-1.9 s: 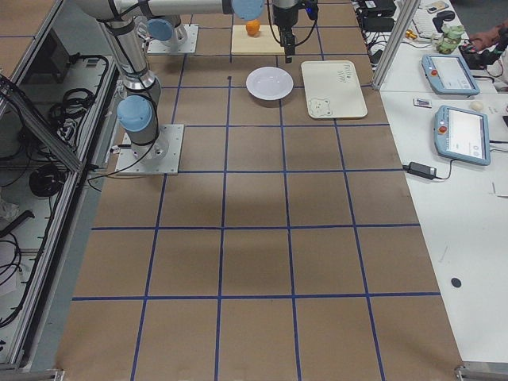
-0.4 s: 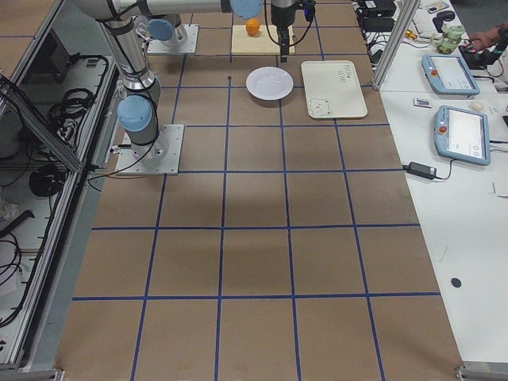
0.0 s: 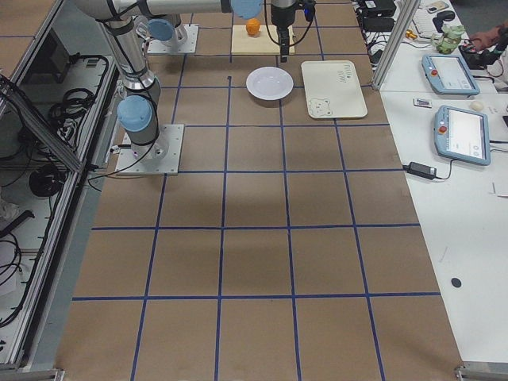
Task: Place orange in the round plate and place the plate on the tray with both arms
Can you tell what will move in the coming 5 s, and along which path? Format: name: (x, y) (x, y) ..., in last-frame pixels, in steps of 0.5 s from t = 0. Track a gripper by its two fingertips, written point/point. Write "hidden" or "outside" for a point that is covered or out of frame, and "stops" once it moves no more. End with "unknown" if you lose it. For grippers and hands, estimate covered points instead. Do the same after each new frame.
orange: (252, 27) (252, 27) (252, 27) (252, 27) (252, 27) (253, 27) (258, 25) (264, 23) (269, 29) (270, 52) (269, 75)
robot's left gripper: outside outside outside outside (246, 2)/(242, 12) (252, 15)/(248, 25) (255, 22)/(251, 30) (262, 20)/(259, 28) (272, 24)/(272, 32) (270, 50)/(274, 59) (266, 73)/(271, 81)

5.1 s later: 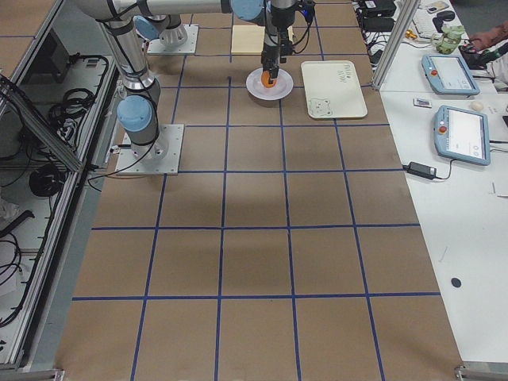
round white plate: (269, 83) (269, 83) (269, 83) (269, 83) (269, 83) (269, 83) (269, 83) (269, 83) (269, 83) (278, 79) (287, 75)
robot's left gripper: (266, 74)/(271, 82) (271, 64)/(278, 74) (274, 22)/(278, 33) outside/(264, 7) outside/(257, 6) outside outside stops
robot's right gripper: (281, 47)/(283, 62) (283, 49)/(284, 65) (293, 61)/(294, 78) (287, 78)/(287, 96) (280, 84)/(280, 102) (275, 86)/(275, 105) (273, 88)/(273, 105) (272, 92)/(271, 104) (272, 97)/(272, 100) (276, 95)/(276, 97) (288, 89)/(288, 90)

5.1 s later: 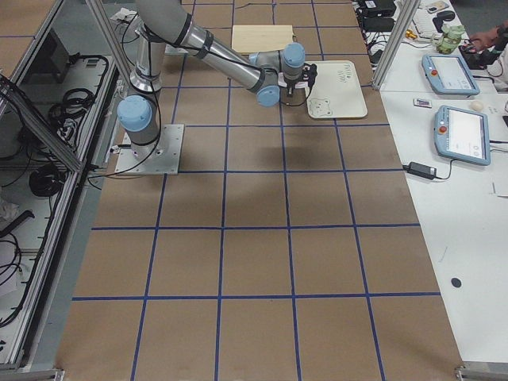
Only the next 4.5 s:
round white plate: (289, 74) (311, 77) (332, 81) (336, 85) stops
robot's right gripper: (291, 87)/(291, 88) (319, 82)/(318, 83) (333, 89)/(333, 91) (333, 93)/(333, 94) (335, 94)/(333, 102) (345, 96)/(341, 112) (332, 78)/(328, 96) (294, 44)/(294, 59) (279, 40)/(282, 54) (281, 46)/(284, 60)

